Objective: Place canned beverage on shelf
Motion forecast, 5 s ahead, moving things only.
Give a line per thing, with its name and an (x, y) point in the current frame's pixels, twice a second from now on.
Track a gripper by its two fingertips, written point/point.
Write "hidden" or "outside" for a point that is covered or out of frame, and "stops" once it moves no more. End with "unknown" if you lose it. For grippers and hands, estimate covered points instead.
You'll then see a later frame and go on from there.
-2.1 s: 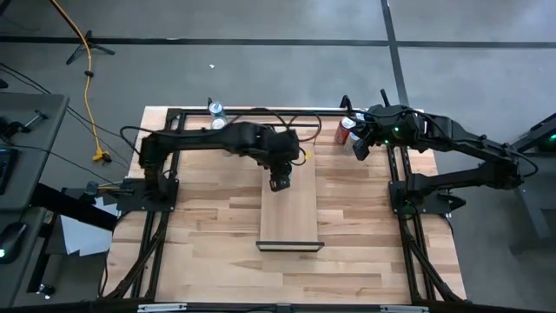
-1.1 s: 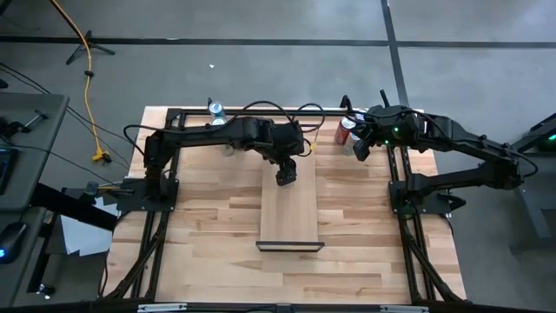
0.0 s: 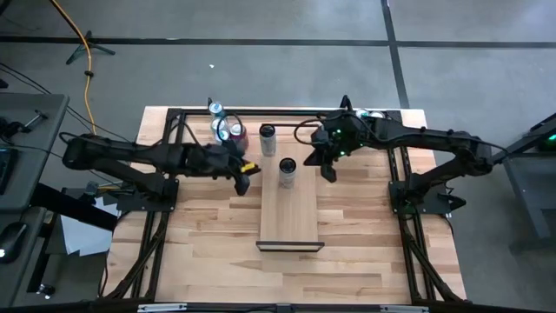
silver can with black lid: (288, 172) (288, 172) (288, 172) (288, 172) (291, 164) (298, 154) (303, 152) stops
robot's left gripper: (258, 168)/(258, 169) (251, 150)/(251, 150) (246, 144)/(246, 144) (247, 144)/(247, 144) (245, 139)/(245, 139) (243, 131)/(243, 131) stops
robot's right gripper: (303, 163)/(303, 163) (295, 173)/(294, 158) (290, 178)/(288, 158) (285, 181)/(283, 162) (285, 164)/(289, 151) (294, 141)/(305, 133) (297, 147)/(308, 138) (298, 150)/(308, 139) (298, 150)/(308, 140) (296, 152)/(310, 138) (305, 150)/(314, 129)

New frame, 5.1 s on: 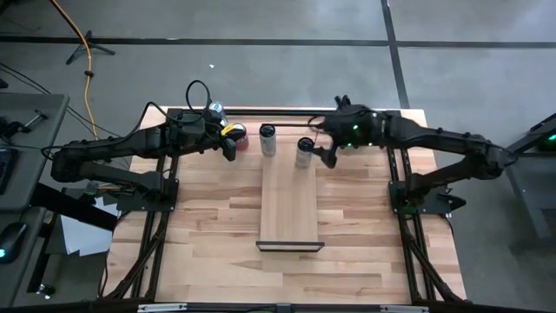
silver can with black lid: (304, 152) (304, 152) (304, 152) (304, 152) (304, 152) (302, 150) (296, 145) (291, 141) (286, 139) stops
robot's left gripper: (243, 131)/(243, 131) (243, 131)/(243, 131) (243, 131)/(243, 131) (243, 131)/(243, 131) (243, 131)/(243, 131) (243, 131)/(243, 131) (235, 123)/(235, 123) (228, 115)/(228, 115) stops
robot's right gripper: (308, 147)/(316, 126) (321, 147)/(325, 129) (315, 150)/(318, 132) (306, 153)/(304, 133) (306, 160)/(302, 141) (304, 159)/(301, 145) (295, 147)/(298, 136) (287, 139)/(295, 130) (280, 137)/(289, 127) stops

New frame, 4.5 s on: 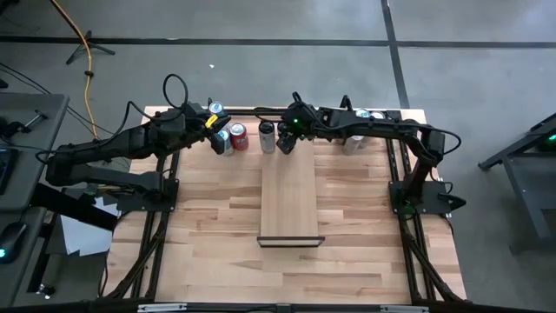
robot's right gripper: (280, 134)/(289, 124) (280, 135)/(289, 124) (280, 138)/(288, 125) (281, 132)/(289, 120) (282, 125)/(289, 111) (308, 135)/(316, 125) (310, 135)/(318, 127) (304, 133)/(305, 131) (301, 130)/(301, 130) stops

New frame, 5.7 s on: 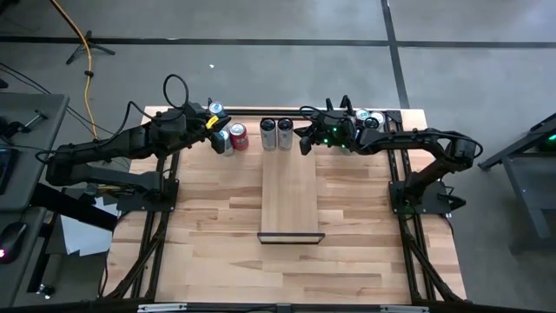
silver can with black lid: (367, 132) (367, 132) (367, 132) (367, 132) (367, 132) (367, 132) (367, 132) (363, 117) (352, 111) (318, 157) (298, 170)
robot's right gripper: (294, 131)/(294, 131) (294, 131)/(294, 131) (320, 111)/(320, 111) (322, 102)/(323, 102) (344, 114)/(355, 109) (366, 118)/(385, 119) (362, 125)/(379, 128) (365, 125)/(378, 126) (353, 94)/(364, 90) (317, 159)/(318, 145) (294, 177)/(292, 164)

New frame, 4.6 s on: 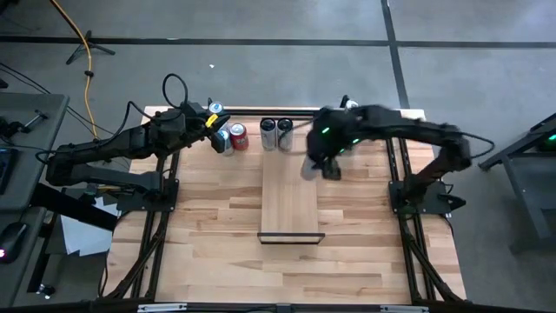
silver can with black lid: (311, 166) (295, 170) (294, 172) (294, 172) (294, 172) (294, 172) (294, 172) (294, 172) (294, 172) (297, 160) (300, 149)
robot's right gripper: (312, 168)/(311, 153) (291, 177)/(289, 163) (293, 177)/(291, 162) (293, 178)/(290, 161) (298, 171)/(296, 154) (311, 156)/(313, 140) (320, 173)/(321, 172) (297, 187)/(297, 187) (288, 178)/(288, 178) (292, 167)/(292, 167) (296, 151)/(296, 151)

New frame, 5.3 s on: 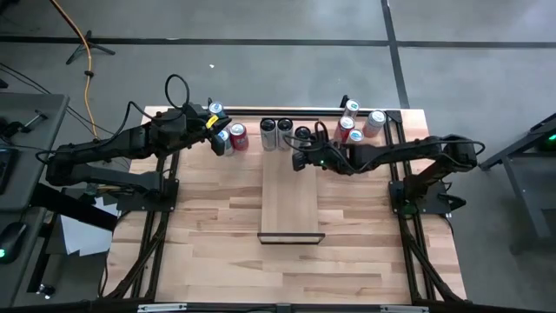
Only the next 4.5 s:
robot's right gripper: (300, 147)/(300, 147) (300, 148)/(300, 148) (307, 138)/(307, 138) (299, 138)/(299, 138) (303, 139)/(303, 139) (320, 126)/(320, 126) (303, 129)/(303, 129) (299, 133)/(299, 133) (307, 137)/(307, 137) (312, 132)/(312, 132)

